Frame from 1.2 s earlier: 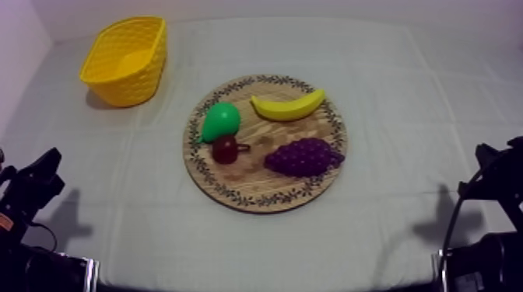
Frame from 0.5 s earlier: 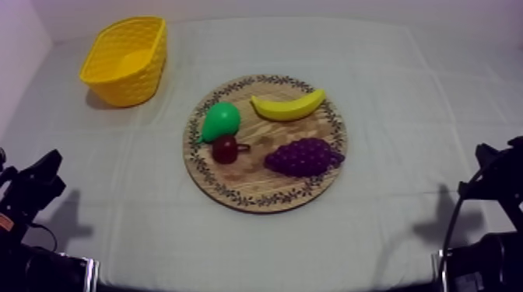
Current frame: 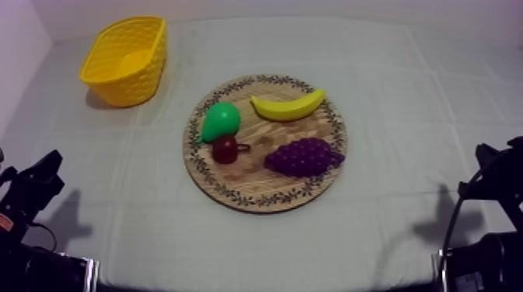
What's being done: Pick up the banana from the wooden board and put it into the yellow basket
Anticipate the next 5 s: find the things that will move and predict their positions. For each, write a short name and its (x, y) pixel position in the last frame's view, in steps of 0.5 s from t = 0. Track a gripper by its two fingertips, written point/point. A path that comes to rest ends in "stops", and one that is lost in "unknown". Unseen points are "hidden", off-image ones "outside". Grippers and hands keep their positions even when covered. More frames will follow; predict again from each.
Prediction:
robot's left gripper: (59, 156)/(59, 156) (56, 147)/(56, 147) (50, 89)/(50, 89) (116, 16)/(116, 16) (213, 18)/(214, 19) (242, 48)/(243, 50) (234, 66)/(243, 79) (232, 55)/(254, 91) (250, 69)/(267, 103) (264, 87)/(280, 118) (277, 96)/(290, 124)

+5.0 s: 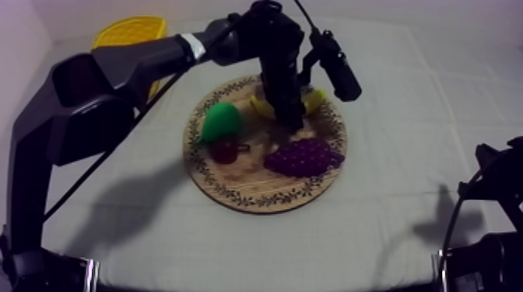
yellow banana: (288, 107) (278, 95) (237, 53) (165, 24) (128, 44) (129, 52) (130, 60) (131, 65) stops
robot's left gripper: (277, 96)/(290, 124) (275, 104)/(284, 121) (247, 41)/(259, 57) (155, 20)/(169, 30) (126, 53)/(141, 60) (126, 58)/(143, 66) (132, 50)/(141, 54) (123, 42)/(126, 43) (69, 117)/(70, 117) (63, 160)/(63, 160) (61, 155)/(61, 155)

